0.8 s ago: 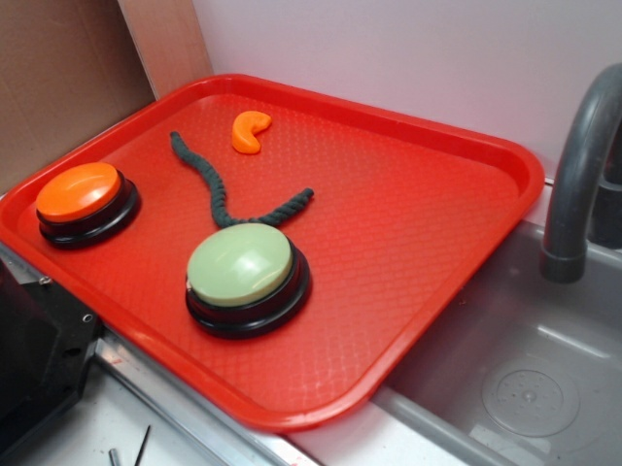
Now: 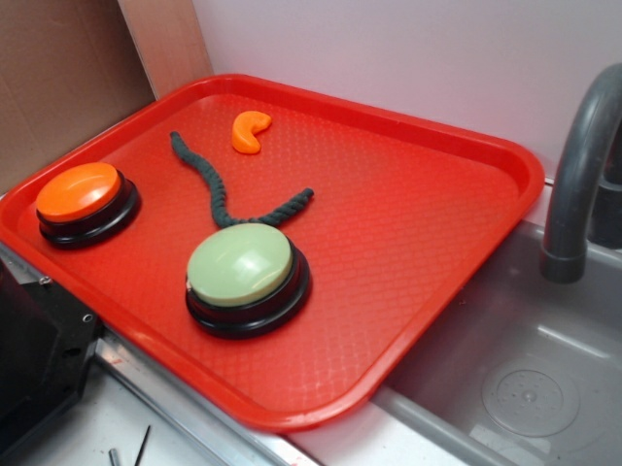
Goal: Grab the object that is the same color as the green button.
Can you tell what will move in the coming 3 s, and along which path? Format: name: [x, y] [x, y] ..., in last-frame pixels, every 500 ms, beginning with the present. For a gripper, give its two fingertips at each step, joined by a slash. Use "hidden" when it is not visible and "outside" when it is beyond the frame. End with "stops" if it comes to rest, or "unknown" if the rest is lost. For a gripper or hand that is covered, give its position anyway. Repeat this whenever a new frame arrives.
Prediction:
dark green rope: [219, 198] [219, 198] [219, 198] [220, 199] [226, 200] [224, 200] [203, 176]
robot's right gripper: outside [94, 73]/[180, 41] [180, 154]/[255, 128] [193, 218]/[263, 197] [220, 216]/[280, 196] [230, 216]/[260, 205] [208, 161]/[229, 155]

